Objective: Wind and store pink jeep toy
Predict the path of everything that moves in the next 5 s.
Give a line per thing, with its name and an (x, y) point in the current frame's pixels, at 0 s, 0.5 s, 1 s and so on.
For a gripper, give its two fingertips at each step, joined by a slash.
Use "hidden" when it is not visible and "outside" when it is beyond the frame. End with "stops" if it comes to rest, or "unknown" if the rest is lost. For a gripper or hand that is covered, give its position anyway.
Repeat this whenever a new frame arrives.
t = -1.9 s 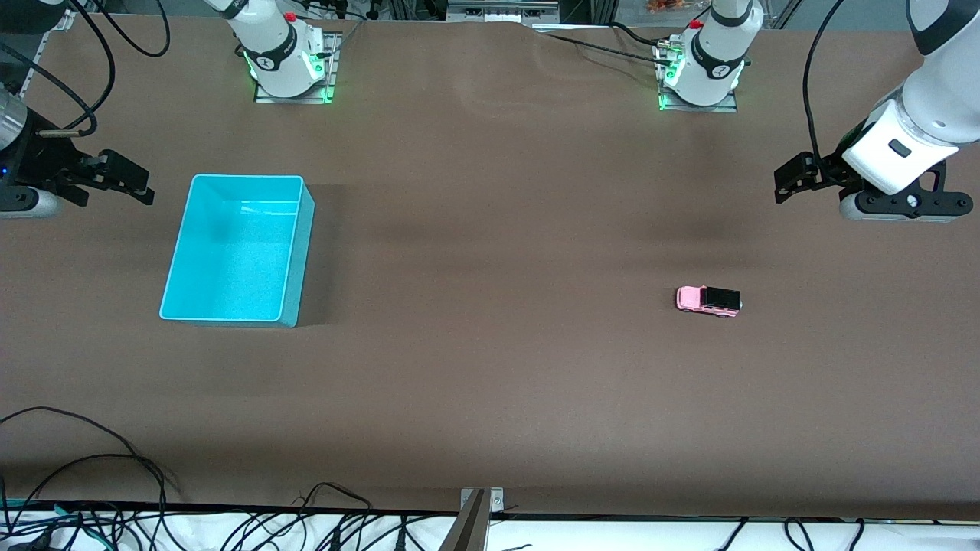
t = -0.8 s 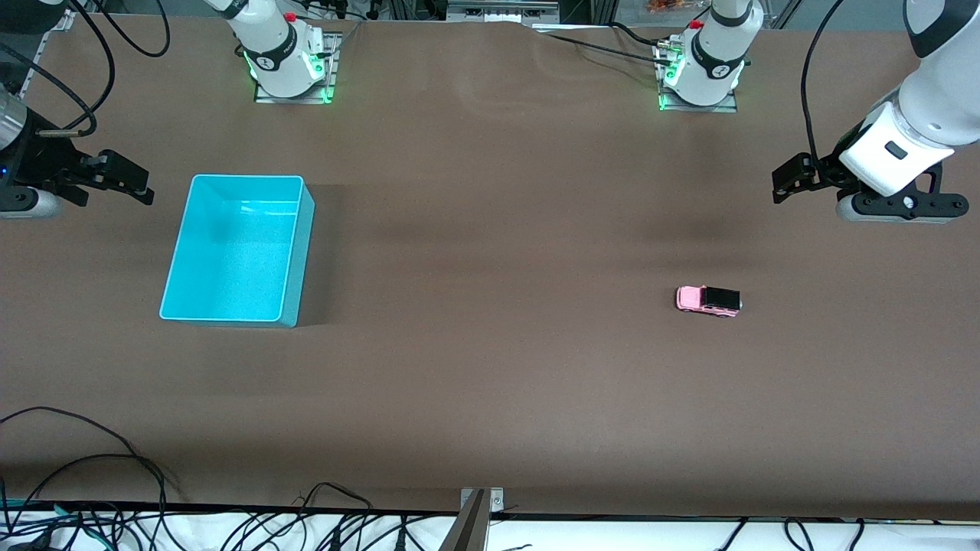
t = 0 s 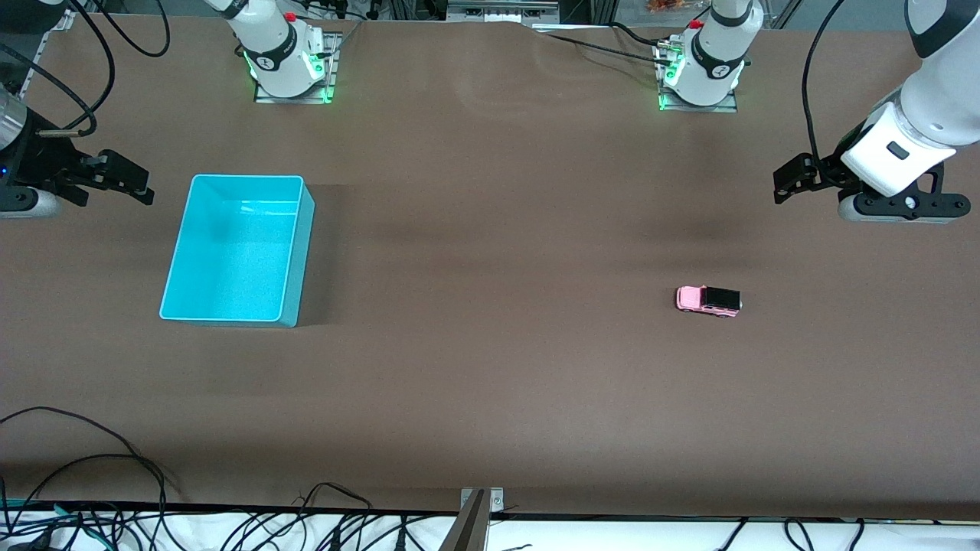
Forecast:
robot's left gripper: (779, 197)/(837, 198) (779, 197)/(838, 198) (779, 197)/(838, 198) (779, 197)/(838, 198) (779, 197)/(838, 198) (779, 197)/(838, 198) (780, 197)/(839, 198) (781, 204)/(840, 205) (781, 212)/(836, 231) (774, 229)/(815, 265) (741, 267)/(764, 308)

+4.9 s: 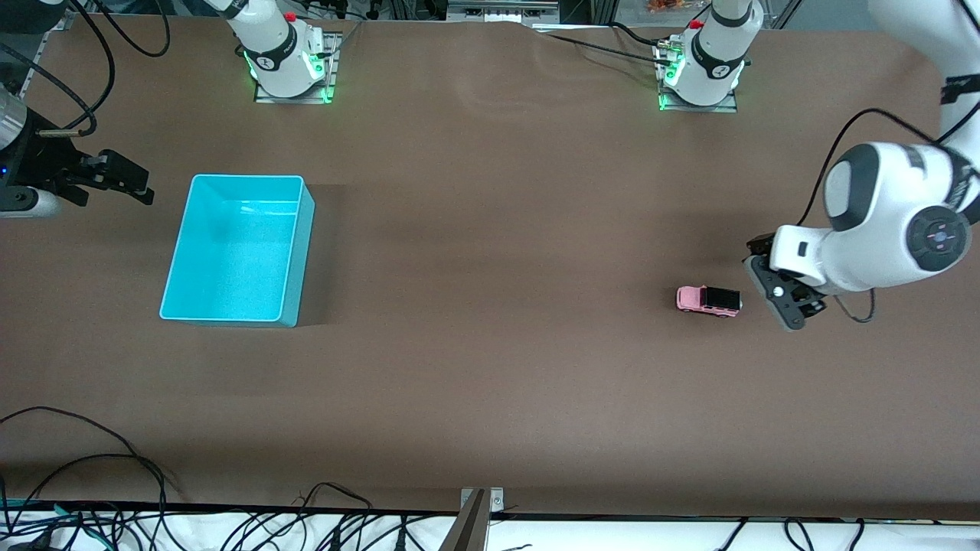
pink toy jeep: (709, 300) (709, 300) (709, 300) (710, 302) (711, 305) (718, 306) (727, 306) (773, 306) (807, 305) (830, 303) (796, 303)
robot's left gripper: (748, 261)/(774, 303) (726, 275)/(739, 316) (721, 282)/(728, 322) (718, 286)/(722, 321) (718, 294)/(720, 315) (720, 294)/(723, 315) (729, 295)/(733, 315) (781, 294)/(786, 314) (816, 293)/(822, 313) (839, 292)/(845, 312) (841, 285)/(850, 318)

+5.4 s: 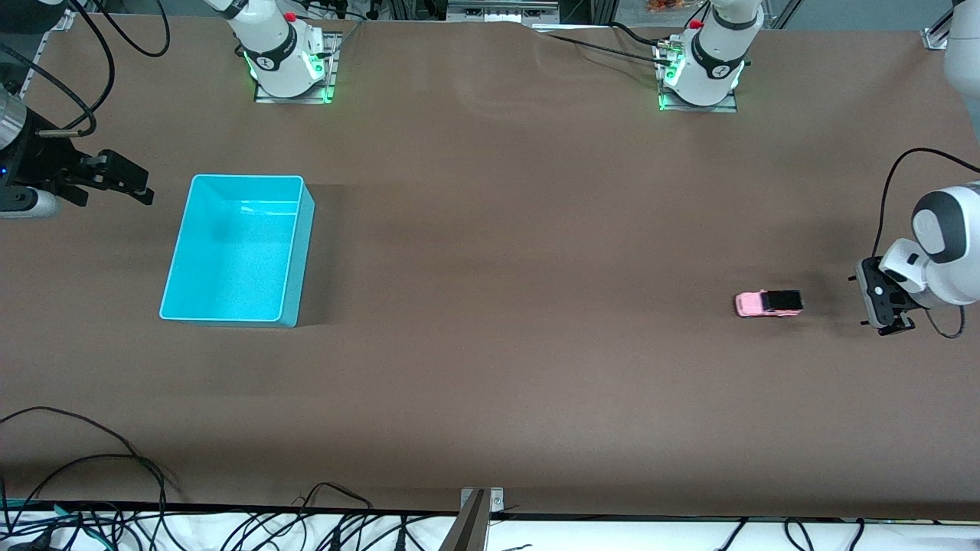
pink toy jeep: (769, 303) (662, 305) (524, 307) (386, 308) (325, 308) stops
robot's left gripper: (855, 281)/(867, 322) (858, 264)/(876, 308) (856, 248)/(881, 295) (836, 240)/(869, 288) (834, 240)/(867, 287) (826, 245)/(870, 285) (826, 249)/(879, 289) (828, 254)/(887, 288) (810, 254)/(869, 278) (802, 239)/(861, 264) (793, 221)/(853, 241)
robot's right gripper: (88, 200)/(148, 199) (88, 200)/(148, 199) (88, 200)/(148, 199) (88, 200)/(148, 199) (88, 200)/(148, 199) (140, 219)/(197, 209) (194, 271)/(235, 237) (272, 316)/(291, 273) (309, 330)/(316, 288) (324, 322)/(328, 282) (327, 313)/(327, 291)

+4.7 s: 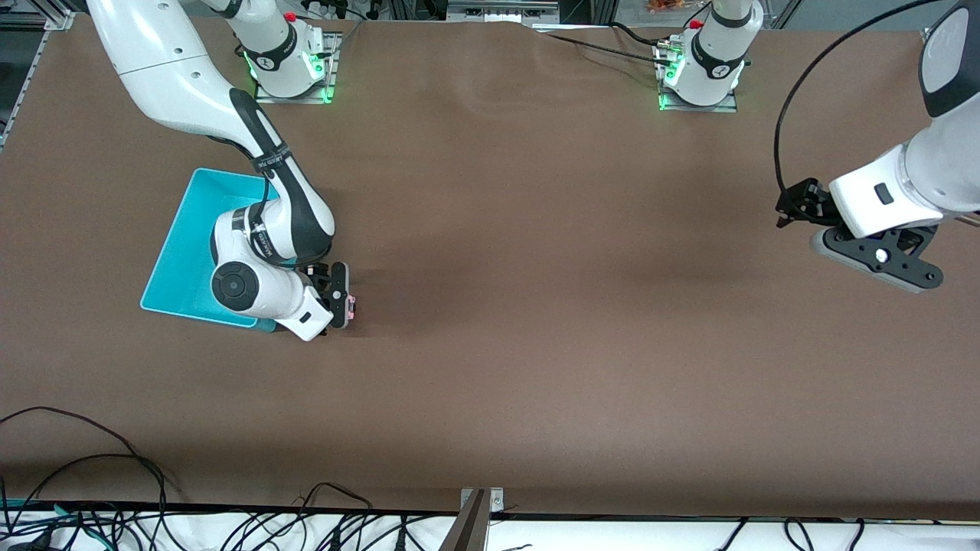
pink toy jeep: (325, 308) (322, 308) (281, 292) (227, 253) (235, 230) (243, 222) stops
robot's left gripper: (783, 221)/(843, 246) (788, 213)/(848, 233) (781, 203)/(840, 223) (768, 195)/(826, 215) (795, 201)/(857, 218) stops
robot's right gripper: (326, 319)/(327, 282) (325, 317)/(325, 294) (286, 308)/(288, 283) (212, 260)/(216, 233) (234, 238)/(239, 215) (238, 228)/(242, 207) (246, 229)/(249, 209) (237, 244)/(244, 208) (204, 271)/(225, 231) (143, 259)/(187, 225) (66, 224)/(129, 213)

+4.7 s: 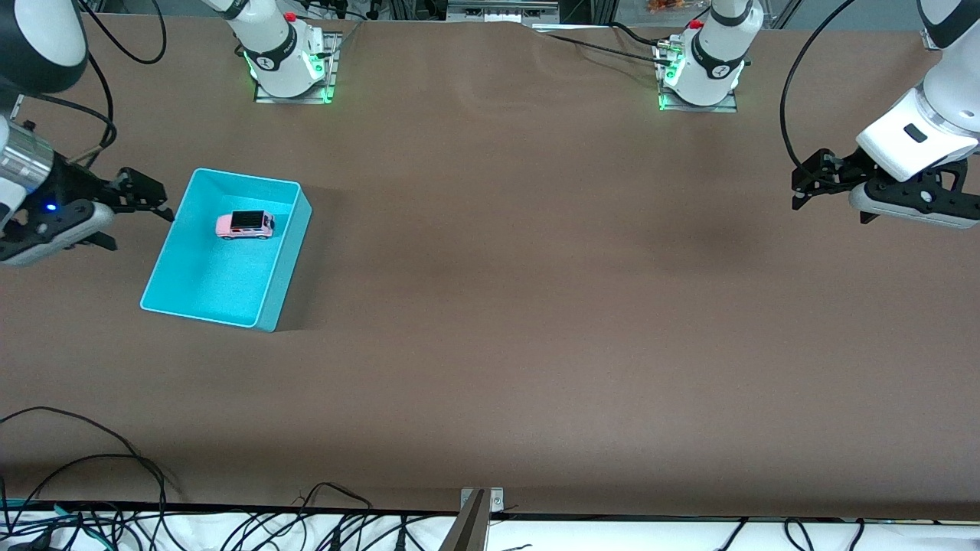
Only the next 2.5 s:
robot's right gripper: (113, 242)/(167, 217) (42, 218)/(111, 211) (28, 173)/(97, 168) (35, 164)/(102, 158) (44, 175)/(110, 170) (46, 176)/(111, 170)

